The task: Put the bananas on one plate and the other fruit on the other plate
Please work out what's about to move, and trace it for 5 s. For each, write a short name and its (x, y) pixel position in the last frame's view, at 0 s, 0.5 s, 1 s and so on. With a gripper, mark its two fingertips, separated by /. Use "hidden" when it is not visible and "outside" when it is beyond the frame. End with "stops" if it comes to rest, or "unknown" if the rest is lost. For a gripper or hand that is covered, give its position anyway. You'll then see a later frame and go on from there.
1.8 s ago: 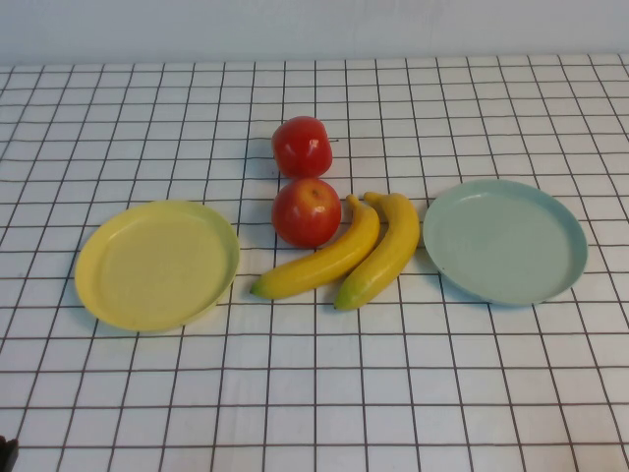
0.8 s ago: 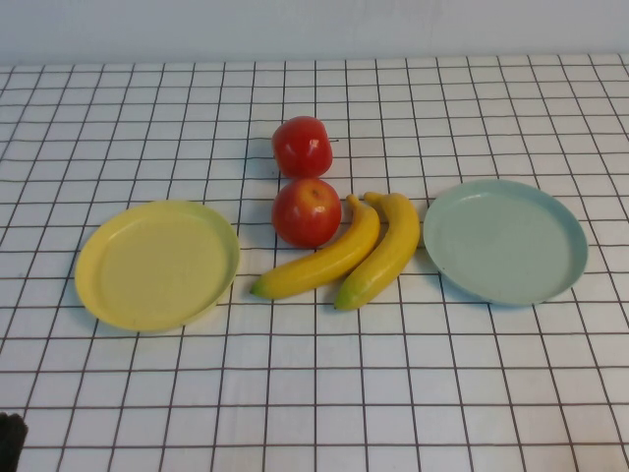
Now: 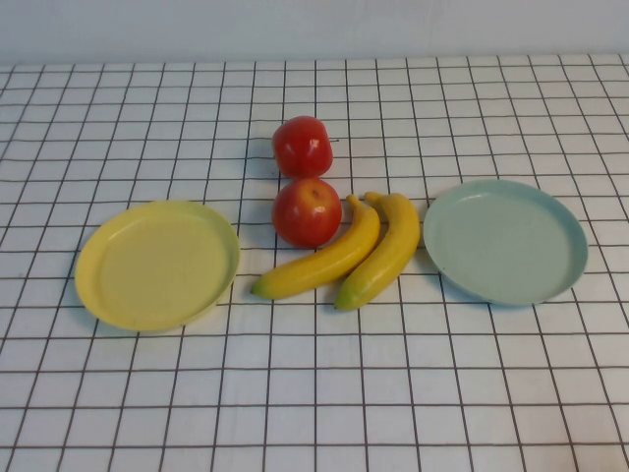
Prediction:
round red-orange apple: (307, 212) (307, 212) (307, 212) (307, 212) (307, 212) (308, 211) (310, 209) (298, 195) (277, 171) (208, 176) (122, 220)
robot's left gripper: outside (81, 250)/(81, 250) (101, 214)/(164, 229) (242, 164)/(304, 189) (304, 192)/(356, 224) (300, 181)/(347, 215) (297, 186)/(344, 220) (299, 192)/(341, 221) (295, 138)/(337, 166) (179, 172)/(226, 196) (87, 216)/(139, 221)

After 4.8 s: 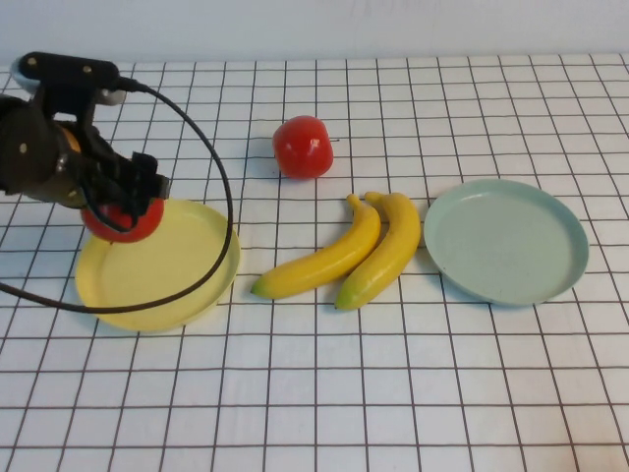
round red-orange apple: (123, 205) (121, 244) (115, 273) (116, 276) (119, 271) (122, 267) (124, 266) stops
deep red apple with stem: (303, 147) (303, 147) (303, 147) (303, 147) (303, 147) (306, 145) (318, 136) (315, 134) (320, 133) (327, 131) (331, 140)
robot's left gripper: (99, 181)/(152, 191) (100, 227)/(153, 231) (99, 165)/(164, 171) (221, 87)/(281, 103) (294, 108)/(347, 125) (297, 132)/(349, 138) (297, 151)/(347, 155) (304, 129)/(351, 135) (306, 135)/(352, 140) (315, 139)/(343, 142) (316, 129)/(341, 132)

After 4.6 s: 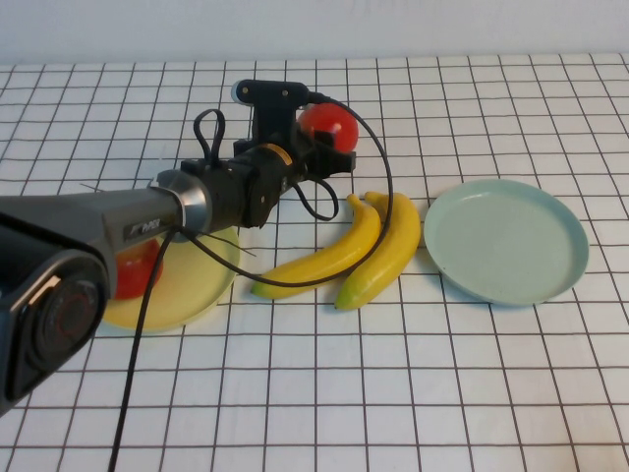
deep red apple with stem: (328, 131) (332, 142) (337, 149) (341, 149) (333, 147) (332, 145) (328, 142) (329, 143) (263, 178) (197, 214) (199, 224)
robot's left gripper: (317, 139)/(340, 142) (313, 119)/(344, 123) (304, 90)/(356, 106) (343, 100)/(392, 123) (338, 109)/(384, 135) (323, 119)/(368, 144) (322, 124)/(362, 140) (320, 118)/(362, 133) (243, 86)/(292, 104) (185, 181)/(236, 198) (152, 180)/(213, 197)

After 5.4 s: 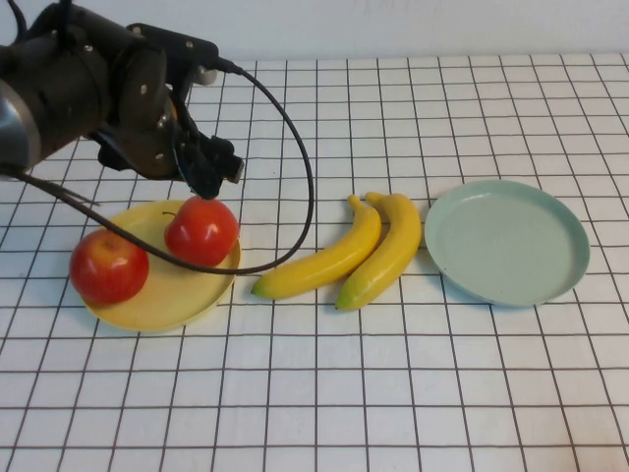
deep red apple with stem: (201, 232) (195, 240) (189, 247) (186, 252) stops
robot's left gripper: (162, 165)/(214, 182) (158, 217)/(159, 217) (76, 224)/(77, 224) (13, 218)/(13, 218) outside outside outside outside stops

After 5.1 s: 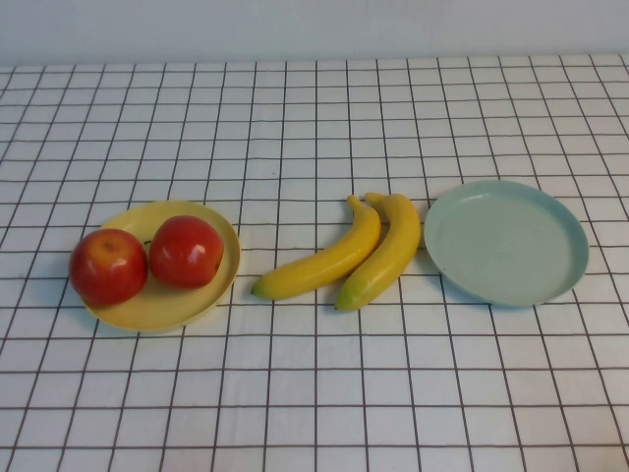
long yellow banana: (327, 259) (327, 259) (327, 259) (327, 259) (327, 259) (327, 259) (326, 259) (325, 260) (317, 265) (306, 278) (306, 278)
curved yellow banana: (386, 251) (386, 251) (386, 251) (386, 251) (386, 251) (386, 251) (384, 251) (380, 252) (373, 251) (366, 240) (428, 215)
robot's right gripper: outside outside outside outside (541, 251)/(541, 251) (422, 251)/(444, 246) (370, 250)/(412, 250) (366, 257)/(404, 259) (357, 264)/(392, 268) (356, 271)/(387, 273) (402, 192)/(434, 185)

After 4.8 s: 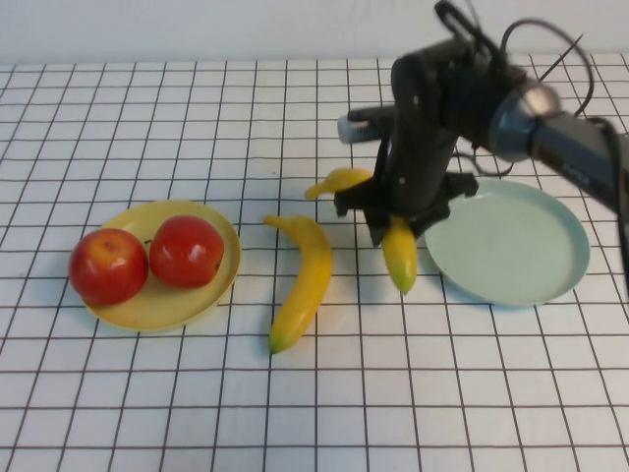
long yellow banana: (306, 278) (306, 278) (306, 278) (306, 278) (306, 278) (307, 279) (322, 246) (364, 206) (456, 215) (490, 219) (485, 221)
curved yellow banana: (380, 217) (498, 211) (555, 213) (532, 234) stops
robot's right gripper: (377, 237)/(406, 232) (491, 230)/(525, 226) (549, 234)/(582, 231) (503, 208)/(548, 202) (355, 256)/(398, 248) (295, 272)/(337, 268) (303, 271)/(333, 267) (356, 196)/(387, 190) (458, 226)/(490, 227) (477, 229)/(507, 231) (457, 222)/(504, 226)

